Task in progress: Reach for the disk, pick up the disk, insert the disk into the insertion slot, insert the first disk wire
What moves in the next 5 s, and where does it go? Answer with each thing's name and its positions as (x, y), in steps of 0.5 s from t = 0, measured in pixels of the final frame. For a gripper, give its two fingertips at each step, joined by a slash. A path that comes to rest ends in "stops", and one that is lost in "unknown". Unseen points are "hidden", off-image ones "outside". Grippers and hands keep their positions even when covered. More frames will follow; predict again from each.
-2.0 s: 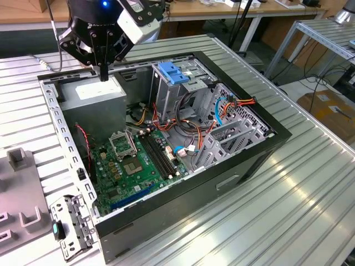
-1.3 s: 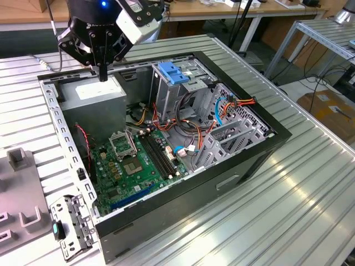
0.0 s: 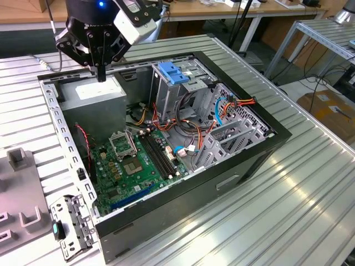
gripper: (102, 81)/(102, 81) (102, 81)/(102, 81) (101, 81)/(101, 82) (100, 82)/(100, 82) (100, 82)/(100, 82) (99, 82)/(99, 82) (99, 82)/(98, 82) (97, 83)/(97, 83) (96, 83)/(96, 83) (94, 84)/(94, 84) (92, 84)/(92, 84)

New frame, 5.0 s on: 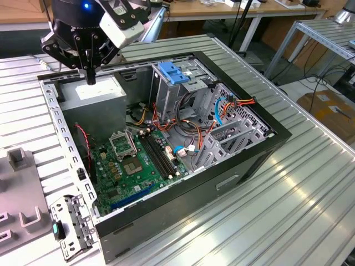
gripper: (92, 84)/(92, 84) (90, 85)/(90, 85) (88, 86)/(88, 86) (86, 86)/(86, 86) (85, 87)/(84, 87) (83, 87)/(83, 87) (81, 88)/(81, 88) (80, 89)/(80, 89) (78, 89)/(78, 89) (76, 90)/(76, 90) (74, 91)/(74, 91)

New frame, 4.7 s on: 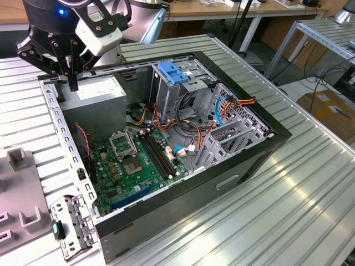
gripper: (75, 90)/(75, 90) (74, 91)/(73, 91) (72, 92)/(71, 92) (70, 93)/(69, 93) (68, 93)/(68, 93) (66, 94)/(66, 94) (65, 95)/(65, 95) (65, 95)/(64, 95) (64, 95)/(64, 95) stops

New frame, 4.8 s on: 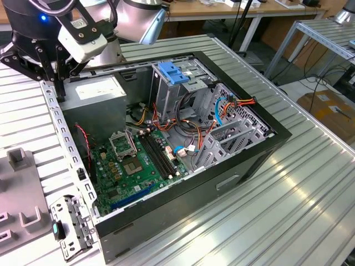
gripper: (62, 96)/(62, 96) (61, 97)/(61, 97) (59, 97)/(59, 97) (58, 98)/(57, 98) (56, 99)/(56, 99) (54, 100)/(54, 100) (52, 101)/(52, 101) (51, 101)/(51, 101) (49, 102)/(49, 102) (48, 103)/(48, 103) (46, 103)/(46, 104)

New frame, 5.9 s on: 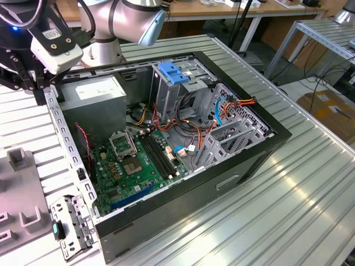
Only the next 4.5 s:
gripper: (44, 105)/(43, 105) (42, 105)/(42, 105) (41, 106)/(40, 106) (38, 107)/(38, 107) (36, 108)/(36, 108) (34, 109)/(34, 109) (33, 109)/(32, 110) (31, 110)/(31, 110) (30, 111)/(29, 111) (28, 112)/(28, 112)

